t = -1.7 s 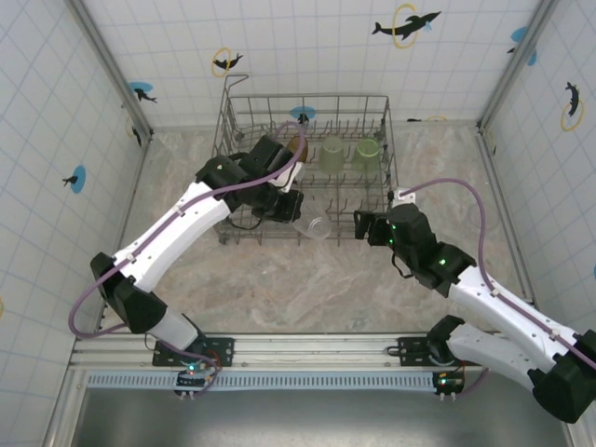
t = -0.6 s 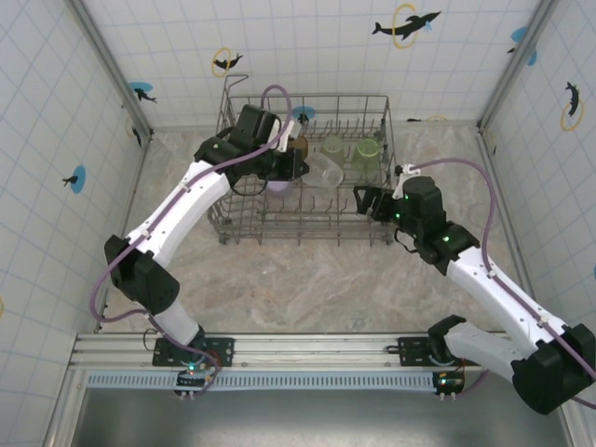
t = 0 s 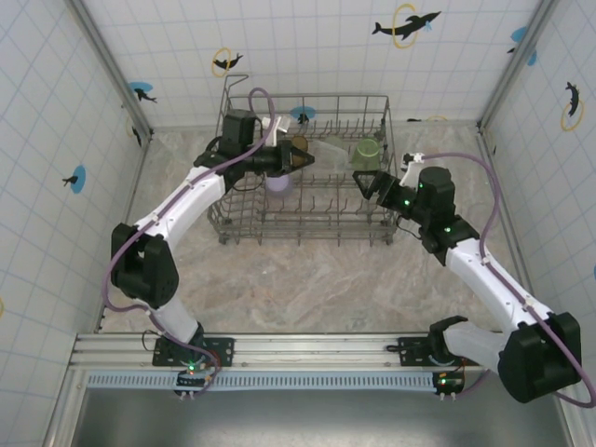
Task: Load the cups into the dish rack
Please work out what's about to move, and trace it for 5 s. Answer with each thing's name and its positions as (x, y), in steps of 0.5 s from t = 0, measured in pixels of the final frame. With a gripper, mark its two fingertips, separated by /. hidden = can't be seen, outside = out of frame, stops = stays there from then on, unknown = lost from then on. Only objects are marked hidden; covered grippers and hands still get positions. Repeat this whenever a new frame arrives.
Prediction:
small clear plastic cup: (328, 156) (327, 152) (327, 148) (326, 146) (325, 144) (324, 145) (325, 150) (322, 153) (313, 155) (313, 161) (316, 166)
left gripper: (315, 157)/(314, 162) (313, 153)/(312, 158) (312, 150)/(311, 154) (311, 148)/(310, 153) (310, 146)/(310, 152) (310, 143)/(309, 154) (306, 136)/(299, 155) (291, 134)/(277, 152) (270, 141)/(263, 160) (254, 152)/(252, 171) (247, 160)/(248, 180)
right gripper: (354, 173)/(366, 197) (349, 164)/(366, 192) (343, 155)/(364, 185) (338, 146)/(357, 176) (333, 137)/(349, 167) (330, 132)/(344, 161) (330, 135)/(343, 160) (324, 139)/(333, 162) (309, 141)/(312, 165) (307, 146)/(307, 170) (308, 151)/(308, 173)

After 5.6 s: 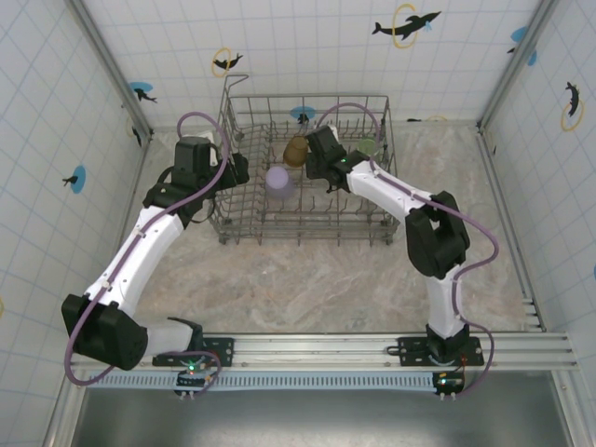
left gripper: (247, 160)/(248, 181) (247, 160)/(248, 181) (246, 159)/(247, 180) (228, 152)/(236, 173) (208, 132)/(220, 156) (199, 144)/(212, 165) (191, 155)/(205, 175) (183, 167)/(197, 184) (185, 175)/(199, 191) (188, 183)/(200, 198) (179, 177)/(189, 189)
right gripper: (309, 156)/(308, 177) (308, 161)/(306, 181) (305, 154)/(304, 176) (313, 153)/(312, 178) (331, 178)/(331, 204) (337, 186)/(337, 212) (342, 195)/(344, 221) (348, 203)/(351, 229) stops

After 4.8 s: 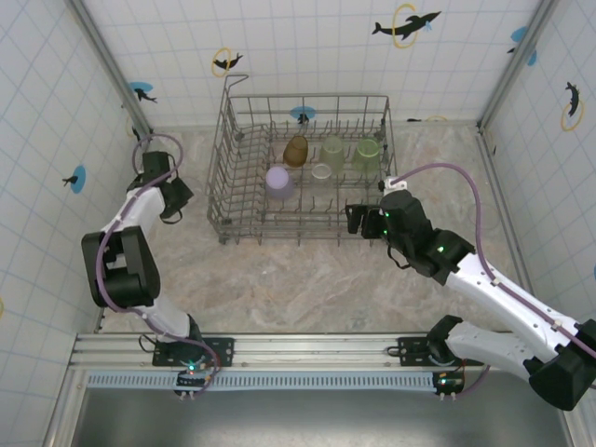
clear faceted tumbler: (177, 189) (173, 173) (177, 156) (191, 134) (205, 137) (217, 140) (247, 146) (255, 144) (261, 146) (266, 149) (270, 149)
left gripper: (183, 183)/(193, 195) (173, 170)/(183, 180) (174, 160)/(183, 170) (182, 142)/(185, 147) (195, 145)/(197, 150) (206, 145)/(209, 150) (237, 150)/(239, 155) (246, 147)/(248, 152) (253, 148)/(255, 153) (258, 150)/(260, 155) (261, 152)/(264, 159)
right gripper: (346, 206)/(350, 233) (345, 207)/(348, 234) (341, 208)/(346, 234) (331, 206)/(337, 231) (313, 202)/(325, 224) (306, 183)/(322, 206) (294, 157)/(315, 181) (286, 142)/(308, 170) (281, 136)/(304, 165) (277, 130)/(299, 160) (278, 129)/(298, 157)

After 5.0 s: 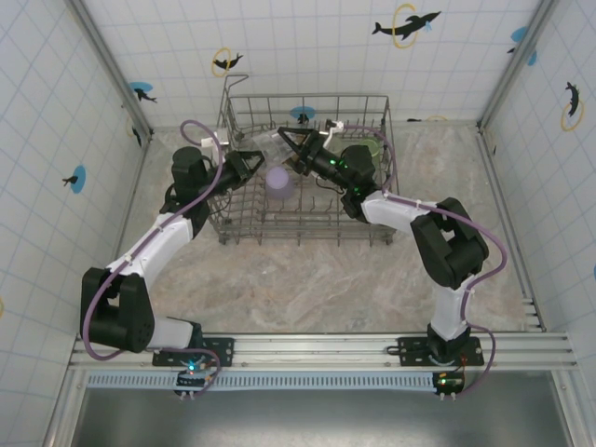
clear faceted tumbler: (270, 149) (274, 154) (274, 146) (272, 145) (268, 152) (261, 160) (250, 172) (243, 180) (238, 188) (235, 198) (232, 208)
left gripper: (261, 152)/(264, 159) (260, 150)/(261, 164) (254, 147)/(255, 161) (239, 141)/(238, 165) (217, 142)/(219, 164) (201, 151)/(205, 170) (191, 159)/(197, 175) stops
right gripper: (278, 129)/(298, 157) (278, 135)/(296, 159) (278, 126)/(294, 151) (273, 124)/(288, 147) (265, 136)/(278, 158) (249, 153)/(264, 174) (235, 171)/(254, 190) (228, 181)/(249, 198) (225, 190)/(247, 204) (222, 201)/(246, 214) (221, 211)/(245, 221)

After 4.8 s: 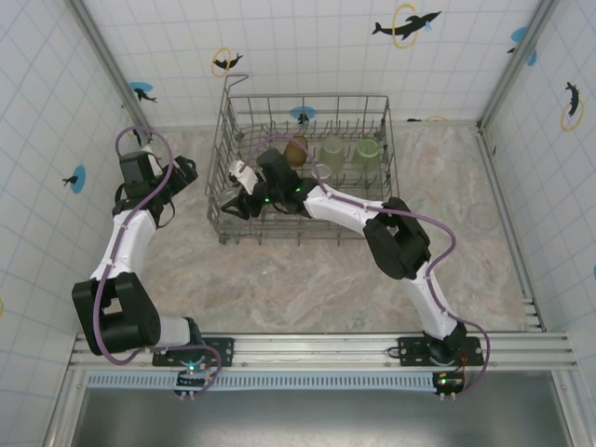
clear faceted tumbler: (233, 204) (232, 212) (230, 218) stops
left gripper: (192, 161)/(197, 177) (192, 161)/(197, 177) (192, 161)/(197, 177) (192, 161)/(197, 177) (191, 161)/(197, 177) (187, 162)/(194, 178) (175, 171)/(185, 185) (165, 187)/(176, 201) (162, 203)/(173, 216) (153, 219)/(164, 229) (154, 234)/(164, 244)
right gripper: (221, 208)/(245, 219) (222, 216)/(244, 224) (217, 213)/(241, 225) (216, 208)/(241, 223) (219, 203)/(244, 220) (245, 205)/(269, 225) (276, 208)/(297, 234) (301, 214)/(320, 242) (318, 218)/(335, 247) (324, 216)/(338, 246) (325, 214)/(338, 244)

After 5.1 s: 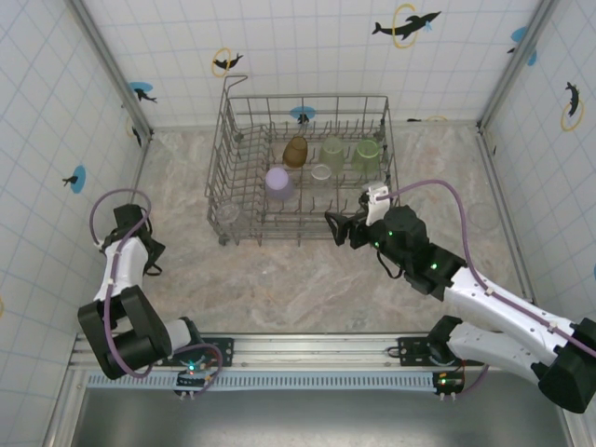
tall clear tumbler: (146, 248) (147, 244) (147, 241) (147, 230) (147, 210) (152, 188) (157, 166) (171, 150) (191, 140) (227, 144) (242, 147)
left gripper: (155, 238)/(165, 248) (156, 236)/(165, 244) (157, 233)/(165, 241) (157, 224)/(164, 231) (155, 205)/(161, 211) (158, 187)/(163, 192) (160, 169)/(164, 173) (171, 152)/(176, 156) (190, 139)/(195, 142) (224, 142)/(227, 147) (238, 145)/(241, 150)
right gripper: (325, 213)/(338, 244) (324, 214)/(337, 244) (323, 215)/(336, 245) (321, 216)/(335, 245) (319, 217)/(333, 247) (312, 219)/(326, 247) (304, 219)/(318, 245) (288, 209)/(305, 233) (276, 196)/(295, 219) (275, 179)/(297, 201) (274, 170)/(297, 192)

